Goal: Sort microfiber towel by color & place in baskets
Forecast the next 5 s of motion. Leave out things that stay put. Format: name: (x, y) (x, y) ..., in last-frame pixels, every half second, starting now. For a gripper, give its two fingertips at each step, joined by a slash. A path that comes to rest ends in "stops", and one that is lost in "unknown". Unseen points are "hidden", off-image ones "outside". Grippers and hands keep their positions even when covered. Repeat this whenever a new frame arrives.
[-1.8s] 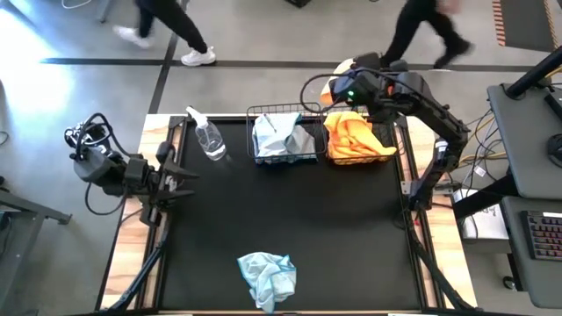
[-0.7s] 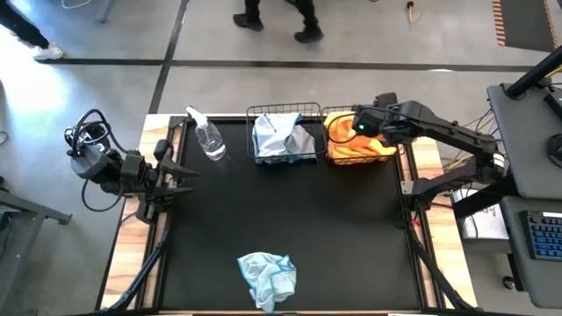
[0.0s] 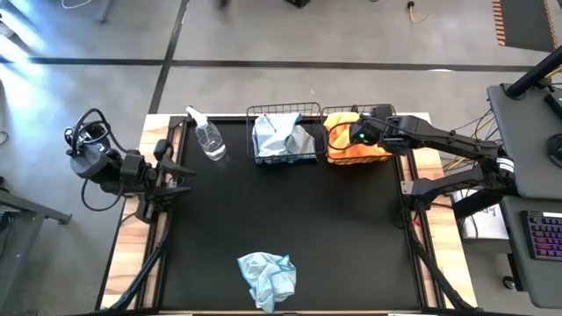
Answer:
left gripper: (197, 173)/(192, 189) (197, 172)/(192, 188) (198, 176)/(193, 191) (199, 182)/(192, 197) (200, 193)/(189, 208) (200, 197)/(191, 212) (201, 202)/(192, 217) (202, 205)/(193, 221) (203, 206)/(194, 222) (206, 211)/(197, 227) (207, 213)/(198, 230)
right gripper: (348, 129)/(353, 114) (324, 145)/(326, 133) (303, 186)/(306, 175) (282, 228)/(285, 217) (265, 265)/(267, 252) (267, 271)/(269, 257) (269, 278)/(270, 261) (272, 284)/(272, 265) (273, 285)/(273, 268) (274, 287)/(274, 270) (273, 287)/(273, 274)

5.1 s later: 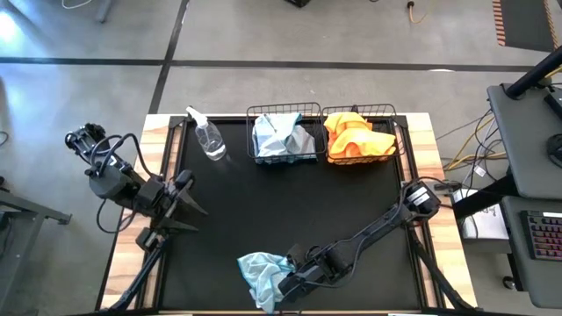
light blue microfiber towel: (268, 278) (260, 284) (259, 284) (258, 284) (257, 284) (262, 281) (263, 264) (256, 266) (255, 216) (269, 161) (288, 122)
left gripper: (207, 213)/(198, 230) (208, 214)/(198, 230) (208, 214)/(199, 230) (209, 215)/(199, 230) (209, 216)/(198, 231) (205, 210)/(195, 226) (203, 208)/(192, 225) (203, 208)/(192, 225) (204, 209)/(194, 226) (193, 199)/(185, 218) (174, 179)/(168, 199)
right gripper: (273, 287)/(273, 275) (266, 291)/(265, 285) (265, 291)/(264, 286) (265, 291)/(264, 286) (264, 291)/(263, 286) (268, 276)/(268, 272) (264, 268)/(264, 264) (259, 256)/(260, 253) (260, 204)/(261, 201) (271, 145)/(273, 142) (286, 97)/(288, 93)

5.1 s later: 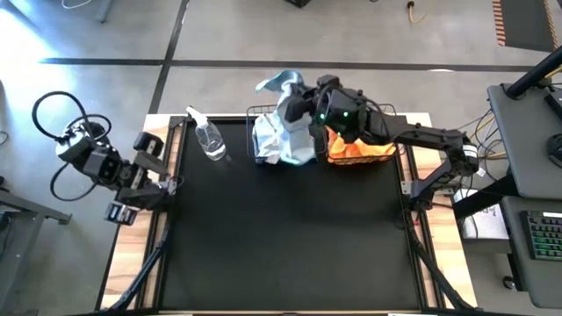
light blue microfiber towel: (292, 117) (298, 99) (297, 104) (294, 127) (293, 132) stops
left gripper: (169, 174)/(164, 195) (161, 154)/(155, 174) (163, 148)/(159, 169) (165, 152)/(161, 172) (168, 156)/(164, 176) (178, 166)/(173, 186) (189, 177)/(184, 196) (200, 189)/(195, 206) (197, 185)/(191, 200) (193, 182)/(187, 196) (190, 180)/(183, 192)
right gripper: (289, 89)/(292, 85) (294, 74)/(297, 70) (297, 77)/(300, 73) (294, 79)/(303, 72) (278, 102)/(284, 95) (274, 143)/(278, 136) (275, 188)/(276, 180) (275, 232)/(275, 224) (275, 235)/(275, 225) (283, 229)/(283, 219) (294, 220)/(293, 211)

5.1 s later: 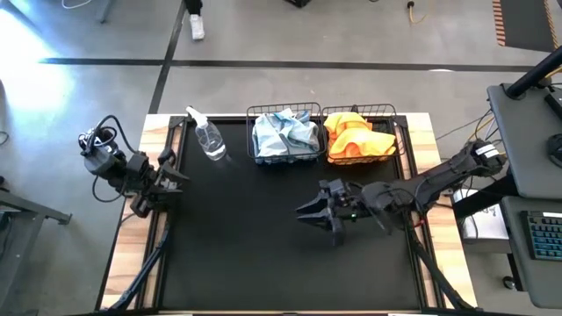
left gripper: (190, 179)/(183, 191) (191, 180)/(185, 192) (193, 181)/(187, 193) (199, 188)/(194, 199) (205, 194)/(200, 205) (211, 199)/(207, 210) (214, 203)/(211, 213) (216, 205)/(213, 215) stops
right gripper: (296, 219)/(295, 210) (309, 216)/(307, 208) (321, 214)/(319, 206) (330, 211)/(328, 203) (340, 208)/(337, 201) (344, 207)/(342, 201) stops

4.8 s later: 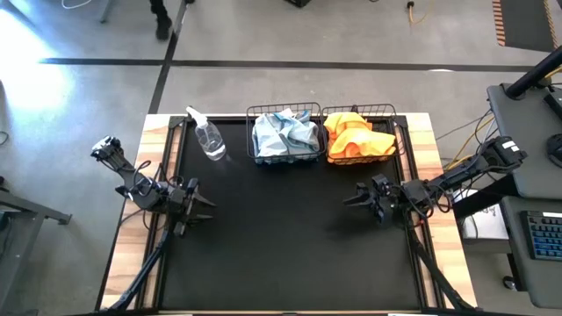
right gripper: (345, 205)/(343, 201) (350, 204)/(348, 198) (355, 203)/(352, 195) (363, 200)/(359, 191) (368, 195)/(364, 186) stops

